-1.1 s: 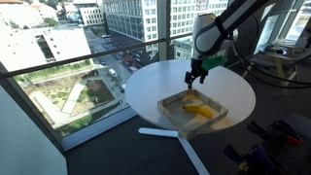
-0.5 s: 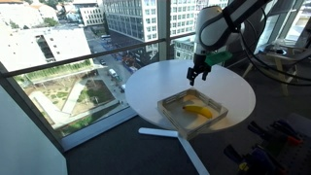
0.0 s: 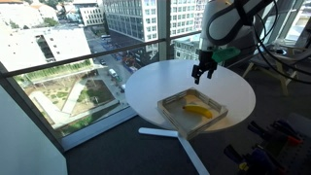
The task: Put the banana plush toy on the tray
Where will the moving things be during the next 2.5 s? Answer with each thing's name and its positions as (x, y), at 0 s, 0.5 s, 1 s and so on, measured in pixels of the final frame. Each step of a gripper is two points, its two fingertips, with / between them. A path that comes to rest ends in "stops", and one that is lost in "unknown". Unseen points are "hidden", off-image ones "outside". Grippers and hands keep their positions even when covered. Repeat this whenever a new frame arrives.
gripper: (209, 78)/(197, 83) (215, 77)/(203, 83) (221, 76)/(209, 81) (226, 74)/(213, 80) (228, 73)/(216, 78) (230, 73)/(218, 79)

